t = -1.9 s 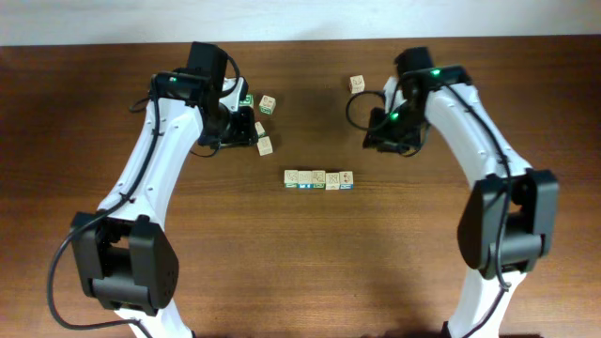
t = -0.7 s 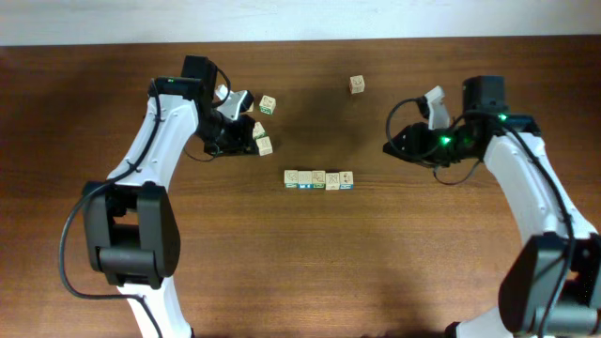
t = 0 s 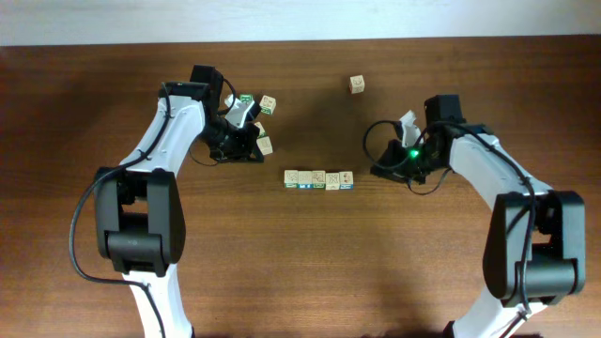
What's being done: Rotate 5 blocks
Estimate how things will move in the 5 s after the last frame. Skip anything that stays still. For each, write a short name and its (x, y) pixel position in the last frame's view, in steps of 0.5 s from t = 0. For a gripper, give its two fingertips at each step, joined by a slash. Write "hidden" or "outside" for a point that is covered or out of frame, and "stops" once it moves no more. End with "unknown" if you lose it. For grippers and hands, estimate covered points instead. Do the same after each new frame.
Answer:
robot's left gripper: (262, 159)/(262, 159) (262, 159)/(262, 159) (263, 164)/(263, 164) (270, 164)/(270, 164) (276, 170)/(276, 170) (280, 176)/(280, 176) stops
robot's right gripper: (371, 172)/(372, 172) (362, 177)/(363, 177) (362, 178)/(362, 178) (362, 178)/(362, 178) (362, 178)/(363, 178) (362, 178)/(363, 178) (362, 179)/(363, 179) (362, 179)/(362, 179) (360, 181)/(360, 181) (356, 182)/(356, 183) (353, 182)/(353, 183)

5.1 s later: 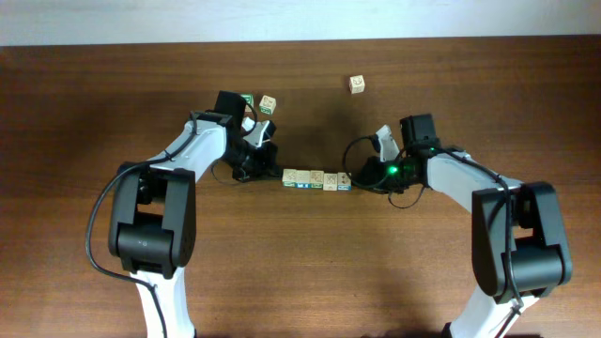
wooden letter block 1: (289, 177) (285, 177) (283, 177) (279, 176) (275, 176) (277, 176) (277, 176) (274, 179) (269, 179) stops
wooden letter block 2: (303, 178) (298, 178) (296, 177) (292, 176) (288, 175) (290, 176) (291, 177) (287, 179) stops
wooden letter block 3: (316, 179) (312, 178) (310, 177) (305, 175) (301, 173) (303, 175) (305, 177) (301, 180) (297, 181) stops
wooden letter block 4: (331, 181) (326, 180) (324, 179) (318, 176) (314, 173) (317, 176) (319, 179) (315, 182) (310, 183) stops
wooden letter block 5: (344, 181) (340, 179) (338, 178) (332, 174) (327, 171) (330, 175) (332, 179) (328, 182) (323, 183) stops
robot's left gripper: (281, 175)/(281, 175) (277, 175)/(277, 175) (277, 176)/(277, 176) (272, 176)/(272, 176) (271, 177)/(271, 177) (271, 177)/(271, 177) (271, 178)/(271, 178) (265, 181)/(265, 181) (255, 185)/(255, 185) (249, 183)/(249, 183) (253, 179)/(253, 179)
robot's right gripper: (352, 182)/(353, 182) (348, 185)/(348, 185) (346, 179)/(346, 179) (338, 172)/(338, 172) (334, 169)/(334, 169) (335, 169)/(335, 169) (340, 180)/(340, 180) (337, 186)/(337, 186) (333, 187)/(333, 187) (342, 178)/(342, 178) (336, 185)/(336, 185)

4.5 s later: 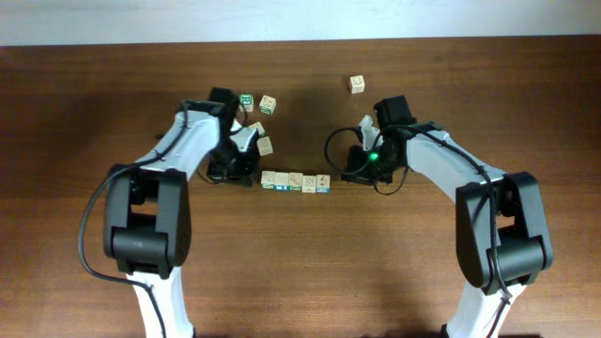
wooden letter block 1: (269, 179) (269, 179) (270, 179) (270, 178) (270, 178) (270, 178) (270, 178) (267, 178) (258, 176) (250, 174) (253, 175)
wooden letter block 2: (282, 180) (283, 180) (284, 180) (285, 180) (285, 180) (285, 180) (284, 180) (280, 180) (271, 177) (261, 173) (261, 173)
wooden letter block 3: (296, 181) (296, 181) (297, 181) (298, 181) (298, 181) (298, 181) (298, 181) (294, 181) (284, 178) (275, 172) (271, 170)
wooden letter block 4: (309, 184) (310, 184) (311, 184) (312, 184) (312, 184) (312, 184) (311, 184) (308, 184) (298, 180) (288, 173) (281, 169)
wooden letter block 5: (323, 183) (324, 183) (324, 183) (325, 183) (325, 183) (325, 183) (325, 183) (322, 183) (313, 180) (301, 171) (291, 165)
robot's left gripper: (249, 183)/(249, 183) (253, 179)/(253, 179) (262, 177)/(262, 177) (262, 177)/(262, 177) (261, 177)/(261, 177) (261, 177)/(261, 177) (261, 177)/(261, 177) (260, 177)/(260, 177) (251, 176)/(251, 176) (243, 175)/(243, 175) (240, 175)/(240, 175)
robot's right gripper: (342, 178)/(342, 178) (336, 185)/(336, 185) (336, 184)/(336, 184) (335, 187)/(335, 187) (344, 185)/(344, 185) (336, 186)/(336, 186) (334, 186)/(334, 186) (331, 186)/(332, 186) (319, 185)/(319, 185) (309, 172)/(309, 172) (301, 165)/(301, 165)

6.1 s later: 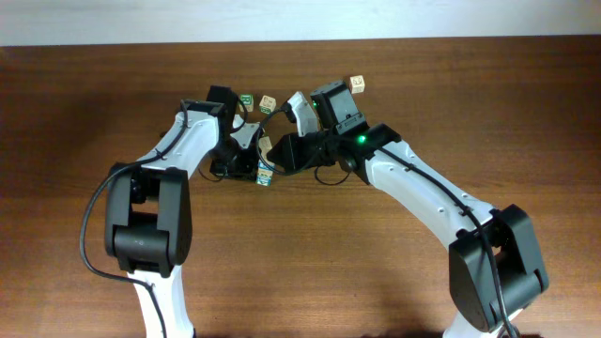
robot's left gripper: (255, 179)/(255, 179) (244, 172)/(244, 172) (239, 171)/(239, 171) (239, 171)/(239, 171) (239, 171)/(239, 171) (239, 171)/(239, 171) (239, 171)/(239, 171) (237, 172)/(237, 172) (206, 129)/(206, 129) (156, 132)/(208, 133) (156, 132)/(209, 133)
robot's right gripper: (269, 160)/(269, 160) (269, 159)/(269, 159) (262, 157)/(262, 157) (259, 154)/(263, 153) (253, 153)/(264, 151) (250, 152)/(261, 149) (247, 150)/(258, 147) (254, 134)/(266, 132) (321, 96)/(341, 92) (410, 129)/(472, 119) (438, 150)/(505, 142)

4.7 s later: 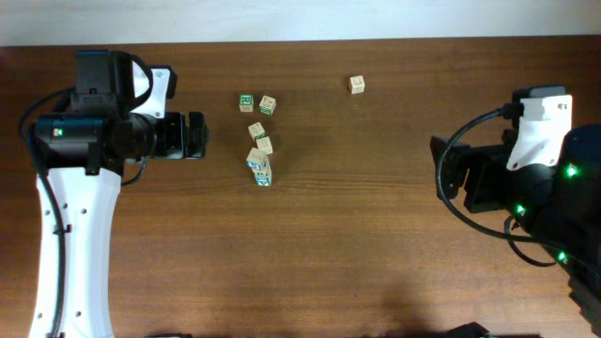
robot's left gripper: (156, 132)/(209, 133) (156, 132)/(209, 133) (156, 132)/(209, 133) (155, 132)/(208, 132) (155, 132)/(208, 133) (155, 132)/(208, 132) (155, 132)/(208, 132) (147, 132)/(202, 133) (130, 144)/(190, 148) (141, 193)/(198, 198) (150, 209)/(203, 215)
robot's right gripper: (431, 140)/(496, 132) (441, 163)/(508, 155) (455, 158)/(526, 154) (477, 149)/(546, 149) (433, 199)/(487, 194) (418, 209)/(466, 202) stops

